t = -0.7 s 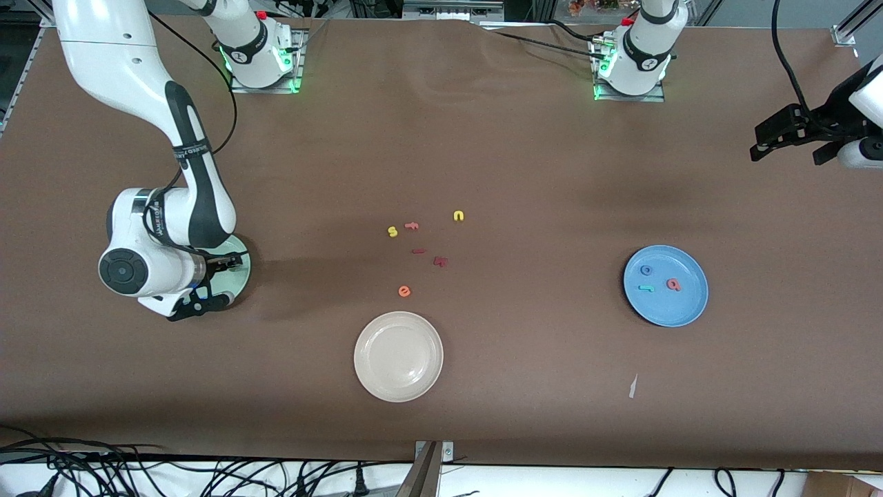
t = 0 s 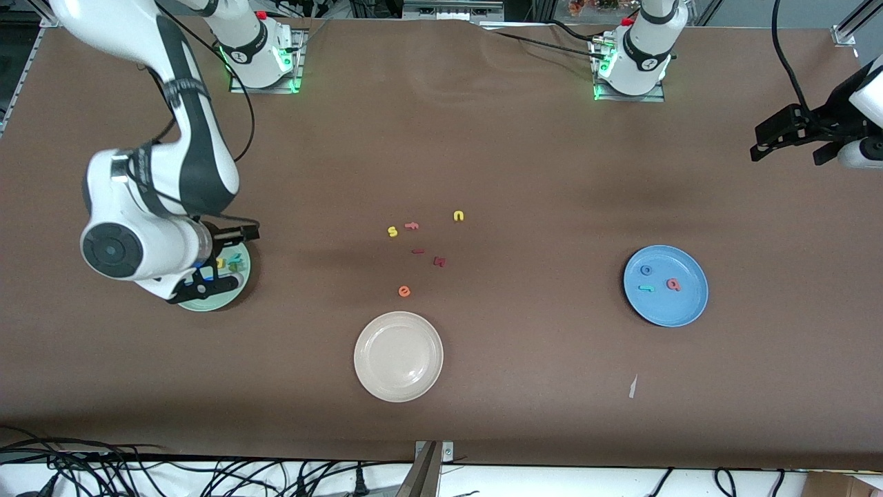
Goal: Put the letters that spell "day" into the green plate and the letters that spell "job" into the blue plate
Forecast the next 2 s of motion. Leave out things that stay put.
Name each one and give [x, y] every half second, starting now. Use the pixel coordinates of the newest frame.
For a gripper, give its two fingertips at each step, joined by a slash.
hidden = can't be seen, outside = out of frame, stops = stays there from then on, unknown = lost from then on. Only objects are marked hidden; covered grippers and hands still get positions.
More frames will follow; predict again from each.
robot's right gripper: [208, 245]/[250, 235] [186, 224]/[232, 213] [133, 187]/[186, 176] [107, 174]/[161, 167] [105, 173]/[159, 168]

